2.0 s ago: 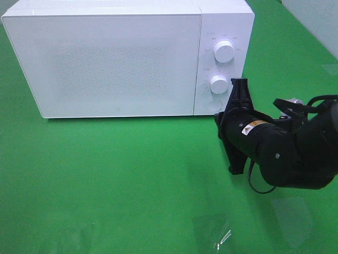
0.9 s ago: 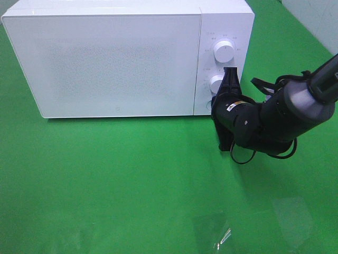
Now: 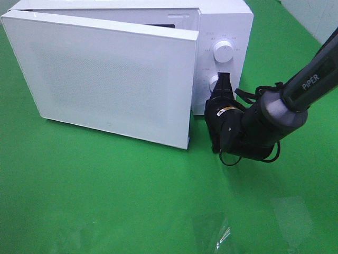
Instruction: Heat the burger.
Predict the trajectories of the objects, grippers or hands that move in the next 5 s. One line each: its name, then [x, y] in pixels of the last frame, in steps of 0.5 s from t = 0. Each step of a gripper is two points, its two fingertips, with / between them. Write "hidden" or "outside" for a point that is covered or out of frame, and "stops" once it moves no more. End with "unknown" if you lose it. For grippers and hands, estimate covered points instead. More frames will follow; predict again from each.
white microwave door: [106, 78] [81, 104] [62, 113] [58, 115] stops
right gripper: [212, 103]/[212, 106] [212, 103]/[212, 106] [213, 104]/[213, 107] [200, 102]/[201, 106] [199, 104]/[200, 108] [202, 117]/[205, 119] [212, 119]/[215, 123] [218, 106]/[220, 116] [204, 97]/[208, 111] [190, 88]/[196, 107] [176, 81]/[183, 104]

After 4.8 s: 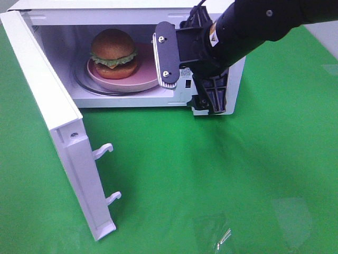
pink plate: [129, 68] [129, 68] [129, 68] [129, 68] [129, 68] [129, 68] [130, 68] [131, 70] [130, 76] [127, 77] [127, 79]
burger with lettuce and cheese: [114, 54] [114, 54] [114, 54] [114, 54] [114, 54] [114, 54] [116, 54] [116, 56] [114, 62] [110, 64] [110, 66]
right gripper: [182, 82]/[189, 104] [166, 79]/[174, 104] [151, 76]/[156, 101] [140, 77]/[145, 102] [136, 76]/[138, 101] [134, 76]/[135, 100] [133, 80]/[134, 94] [135, 85]/[135, 92] [138, 90]/[139, 96] [143, 90]/[144, 96] [152, 93]/[153, 99]

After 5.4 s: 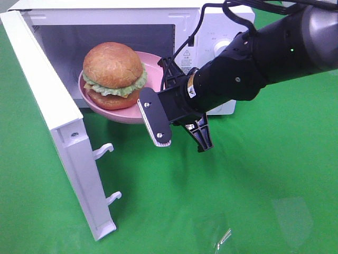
pink plate: [131, 87] [149, 95] [171, 106] [204, 118] [256, 116] [311, 116] [334, 109] [336, 96] [337, 85] hidden hidden
burger with lettuce and cheese: [114, 76] [131, 83] [150, 91] [181, 101] [233, 94] [289, 91] hidden hidden hidden hidden hidden
right gripper: [164, 101]/[165, 106] [186, 107]/[188, 113] [212, 118]/[214, 124] [255, 131]/[257, 137] [314, 131]/[315, 137] outside outside outside outside outside outside

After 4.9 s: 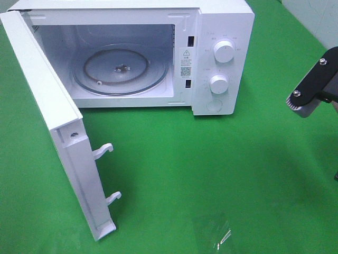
right gripper: outside outside outside outside outside [337, 137]/[337, 143] [337, 140]/[337, 146] [337, 155]/[337, 161] [335, 162]/[333, 169] [334, 160]/[328, 172] [337, 150]/[321, 172]

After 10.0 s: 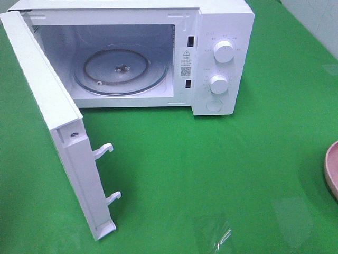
white microwave door: [58, 115] [58, 115] [58, 115] [61, 115] [77, 103] [107, 76] [108, 72] [108, 69] [108, 66] stops
left gripper: outside outside outside outside [42, 74]/[45, 78] [84, 72]/[87, 76] [111, 69]/[114, 72] [138, 66]/[142, 69] [165, 63]/[169, 66] [194, 89]/[198, 92] [175, 126]/[179, 130]

